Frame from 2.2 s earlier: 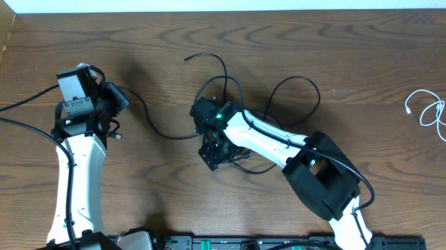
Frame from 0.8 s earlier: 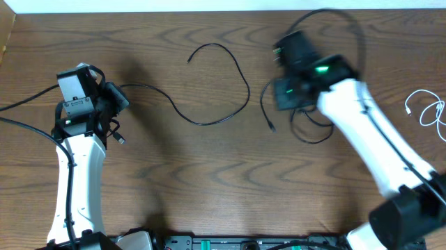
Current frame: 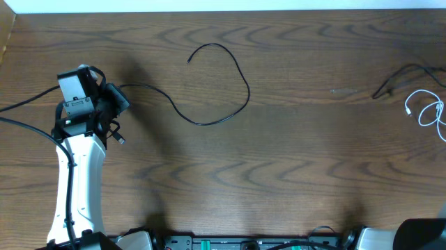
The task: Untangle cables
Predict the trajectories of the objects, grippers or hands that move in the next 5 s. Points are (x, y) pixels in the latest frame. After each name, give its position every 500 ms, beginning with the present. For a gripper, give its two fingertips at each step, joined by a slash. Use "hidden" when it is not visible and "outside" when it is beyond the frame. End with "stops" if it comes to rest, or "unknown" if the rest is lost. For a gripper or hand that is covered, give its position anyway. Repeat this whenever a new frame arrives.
long black cable: (418, 78) (409, 102) (406, 111) stops
black USB cable: (183, 94) (183, 94) (183, 94) (183, 94) (183, 94) (183, 95) (183, 96) (187, 98) (264, 95) (249, 107) (232, 111)
robot's left gripper: (113, 98)/(114, 97) (114, 100)/(115, 99) (133, 99)/(134, 99) (139, 118)/(145, 115) (138, 120)/(145, 117) (138, 120)/(145, 117) (138, 120)/(145, 117) (138, 120)/(145, 117) (138, 119)/(145, 116) (134, 120)/(141, 117) (120, 123)/(127, 120)
robot's right gripper: outside outside (432, 64)/outside (287, 69)/(313, 68) (228, 97)/(251, 107) (223, 105)/(240, 117) (229, 110)/(241, 118) (242, 116)/(242, 116) (334, 76)/(334, 76) (252, 100)/(252, 100) (194, 100)/(201, 97)

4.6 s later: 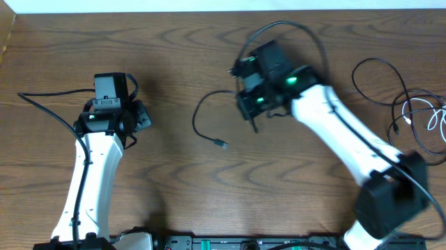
black USB cable: (240, 110) (229, 111) (227, 111) (227, 111) (229, 111) (235, 110) (239, 110) (242, 111) (264, 117) (282, 122) (284, 122)
robot's left gripper: (128, 120)/(135, 117) (120, 124)/(127, 121) (120, 126)/(128, 123) (139, 103)/(149, 100) (186, 98)/(187, 98) (214, 113)/(215, 113) (186, 89)/(188, 89) (192, 100)/(193, 100) (229, 116)/(230, 116) (253, 119)/(255, 119) (149, 126)/(162, 121)
robot's right gripper: (238, 105)/(238, 105) (190, 97)/(201, 93) (200, 103)/(212, 103) (226, 90)/(248, 88) (304, 67)/(327, 68) (341, 55)/(366, 58) (338, 55)/(362, 59) (337, 55)/(360, 59) (336, 55)/(360, 59) (334, 55)/(359, 59) (272, 82)/(298, 82)

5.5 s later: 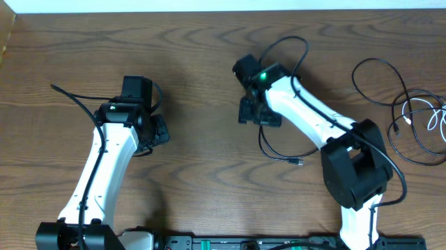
black USB cable: (284, 122) (284, 124) (284, 125) (301, 106) (330, 93) (380, 99) (380, 94) (380, 94) (385, 89) stops
robot's right gripper: (247, 120)/(268, 123) (252, 123)/(266, 127) (262, 127)/(262, 127) (283, 90)/(283, 90) (375, 57)/(375, 57) outside outside (362, 58)/(385, 63) (317, 75)/(336, 81) (322, 79)/(337, 87) (325, 85)/(325, 85)

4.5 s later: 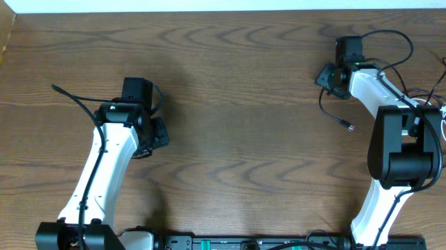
black USB cable: (385, 89) (386, 89) (399, 91) (408, 103) stops
robot's left gripper: (144, 145)/(158, 141) (144, 145)/(158, 141) (144, 145)/(158, 141) (144, 145)/(158, 141) (157, 117)/(178, 112) (150, 149)/(181, 149) (140, 145)/(173, 144) (130, 158)/(167, 159) (128, 158)/(163, 154) stops
robot's right gripper: (322, 79)/(337, 87) (325, 85)/(325, 85) (413, 65)/(413, 65) outside (388, 79)/(409, 92) (330, 105)/(365, 106) (334, 114)/(373, 113) (338, 135)/(378, 135) (337, 136)/(378, 136) (337, 136)/(378, 136) (340, 141)/(381, 141)

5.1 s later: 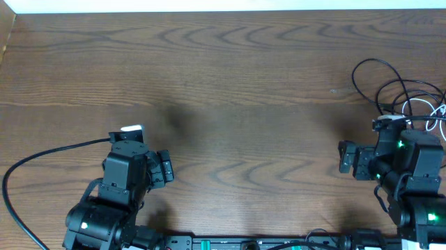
robot's left gripper: (127, 158)/(163, 154) (127, 158)/(163, 154) (127, 158)/(163, 154) (127, 158)/(163, 154) (127, 158)/(163, 154) (127, 158)/(163, 154) (119, 160)/(155, 153) (119, 156)/(150, 147) (121, 141)/(152, 136) (124, 143)/(156, 140) (124, 143)/(156, 140)
robot's right gripper: (341, 143)/(382, 144) (343, 129)/(387, 126) (340, 132)/(384, 128) (335, 133)/(378, 130) (327, 141)/(366, 137) stops

